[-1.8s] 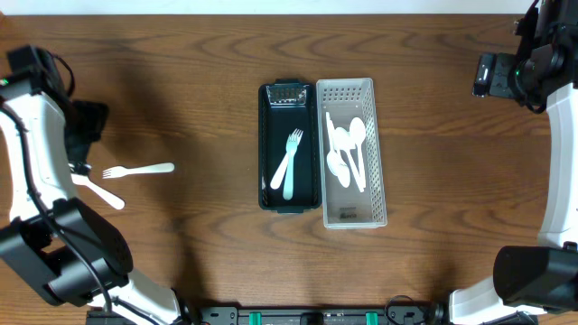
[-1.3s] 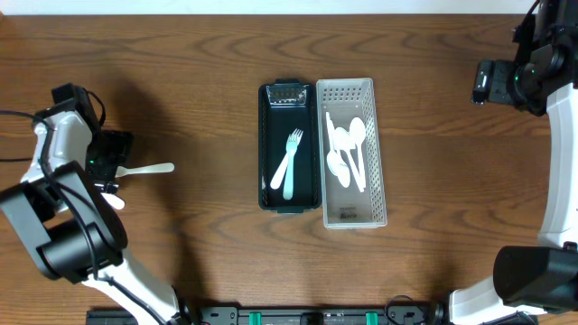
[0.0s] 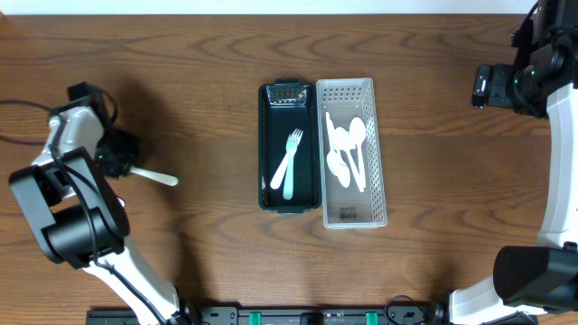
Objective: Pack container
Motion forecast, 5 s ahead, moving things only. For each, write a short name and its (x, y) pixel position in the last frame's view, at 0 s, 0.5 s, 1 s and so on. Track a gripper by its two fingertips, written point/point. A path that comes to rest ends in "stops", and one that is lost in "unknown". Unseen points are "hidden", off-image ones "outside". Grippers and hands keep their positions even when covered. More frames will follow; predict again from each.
white plastic fork: (144, 172) (229, 136) (290, 166) (300, 167) stops
white plastic spoon: (95, 188) (95, 188) (95, 188) (95, 188) (95, 188) (95, 188) (95, 188) (96, 188) (104, 185) (138, 180) (197, 175)
robot's left gripper: (130, 168)/(134, 161) (223, 112)/(231, 108) (286, 145)/(302, 146) (271, 136)/(294, 140) (67, 106)/(99, 87) (17, 180)/(37, 155) (64, 183)/(83, 163) (75, 177)/(83, 169) (78, 177)/(86, 169) (114, 135)/(124, 129) (254, 92)/(266, 92)

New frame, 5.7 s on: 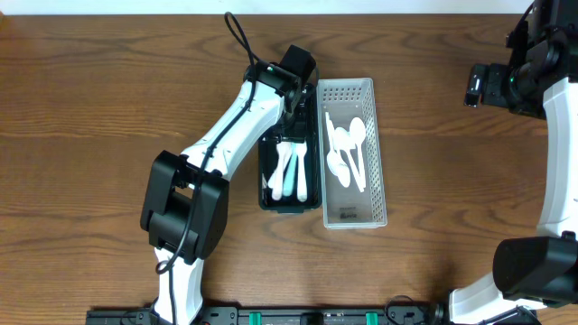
robot's left gripper: (277, 135)/(300, 137) (242, 71)/(290, 81) (121, 9)/(176, 6) (135, 72)/(187, 71) (161, 160)/(212, 167) (150, 170)/(204, 176) stops
robot's right gripper: (469, 95)/(521, 105) (464, 56)/(516, 64) outside (440, 44)/(486, 53) (454, 130)/(501, 143) (436, 182)/(480, 193) (432, 208)/(476, 217) (436, 191)/(485, 198) (419, 182)/(469, 179) (413, 184)/(463, 178) (413, 184)/(463, 178)

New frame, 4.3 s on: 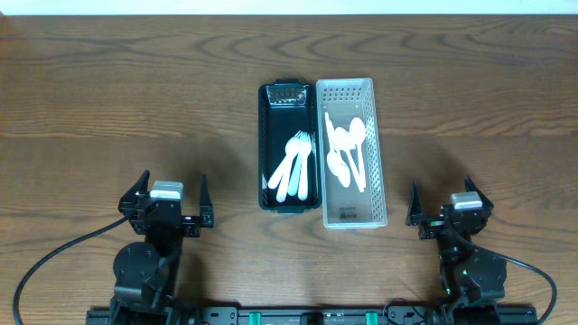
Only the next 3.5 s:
robot's left gripper: (150, 170)/(204, 177) (150, 170)/(204, 177) (148, 195)/(200, 196) (140, 193)/(182, 178) (150, 186)/(196, 179) (170, 182)/(218, 188) stops

